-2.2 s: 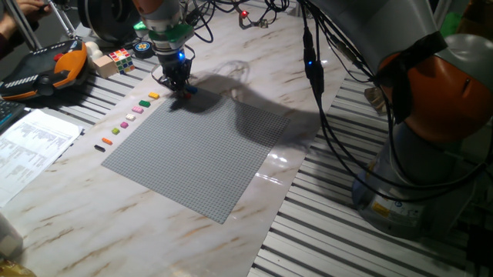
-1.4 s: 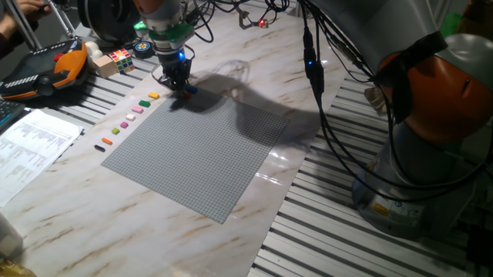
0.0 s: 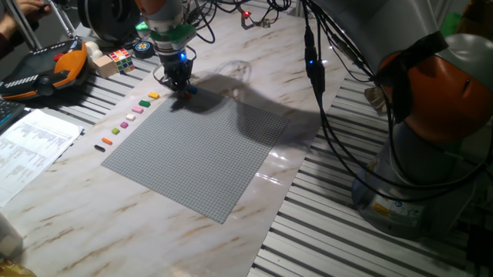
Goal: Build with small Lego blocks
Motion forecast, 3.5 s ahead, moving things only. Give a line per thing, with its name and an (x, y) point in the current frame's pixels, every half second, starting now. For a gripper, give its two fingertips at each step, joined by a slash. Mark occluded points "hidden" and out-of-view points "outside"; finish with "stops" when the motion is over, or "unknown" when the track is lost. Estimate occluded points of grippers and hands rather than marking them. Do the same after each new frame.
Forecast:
gripper: (184, 97)/(184, 97) (183, 97)/(185, 95) (178, 91)/(182, 87) (177, 80)/(177, 80) (177, 76)/(177, 76) (179, 74)/(179, 74) stops

